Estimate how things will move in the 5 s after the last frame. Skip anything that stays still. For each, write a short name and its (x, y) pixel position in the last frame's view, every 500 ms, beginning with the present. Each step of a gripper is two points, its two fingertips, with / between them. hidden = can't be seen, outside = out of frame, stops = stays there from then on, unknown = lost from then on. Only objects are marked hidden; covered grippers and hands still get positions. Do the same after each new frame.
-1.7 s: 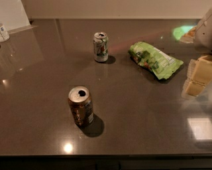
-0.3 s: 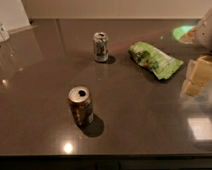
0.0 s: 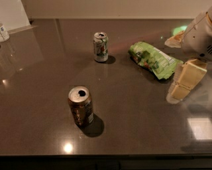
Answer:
copper-brown soda can: (81, 107) (81, 107) (81, 106) (80, 106) (79, 105) (79, 105) (79, 105) (79, 105) (78, 104) (80, 98) (86, 85)
robot gripper: (170, 101)/(166, 44) (135, 110)/(133, 50) (111, 117)/(111, 59) (94, 123)/(95, 68) (76, 129)/(79, 77) (78, 134)/(79, 79) (78, 135)/(78, 81) (77, 136)/(76, 83) (73, 128)/(74, 90) (71, 117)/(74, 92) (76, 102)/(80, 80)

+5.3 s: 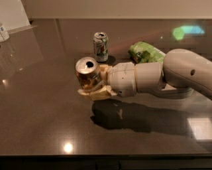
copper-brown soda can: (90, 76) (96, 56) (98, 47) (99, 43) (99, 39) (97, 37) (95, 36) (88, 40) (83, 44) (85, 47) (88, 47)
robot gripper: (79, 92)/(83, 71) (85, 72)/(90, 51) (87, 63)/(92, 41) (88, 58)/(93, 35) (88, 54)/(94, 29) (90, 51)/(93, 24) (92, 48)/(92, 18) (89, 48)/(84, 21) (88, 46)/(77, 23) (91, 43)/(75, 30) (95, 41)/(75, 34)

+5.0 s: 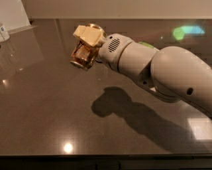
copper-brown soda can: (88, 47) (88, 46) (87, 47) (87, 49) (91, 54) (94, 59) (96, 63) (97, 68) (98, 71) (98, 73) (99, 74)
robot gripper: (95, 41)/(75, 34) (95, 40)/(73, 34) (94, 39)/(72, 37) (95, 40)/(71, 41) (98, 44)/(75, 47) (101, 49)/(78, 53) (104, 52)/(80, 59) (105, 56)/(82, 65) (105, 60)/(83, 69) (106, 62)/(84, 71) (106, 63)/(85, 72)

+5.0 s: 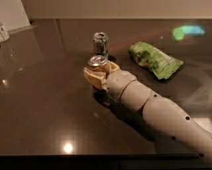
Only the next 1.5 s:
copper-brown soda can: (99, 74) (94, 74) (79, 73) (79, 74)
robot gripper: (106, 63)/(85, 72) (110, 62)/(83, 76) (118, 58)/(74, 84) (118, 58)/(74, 84)

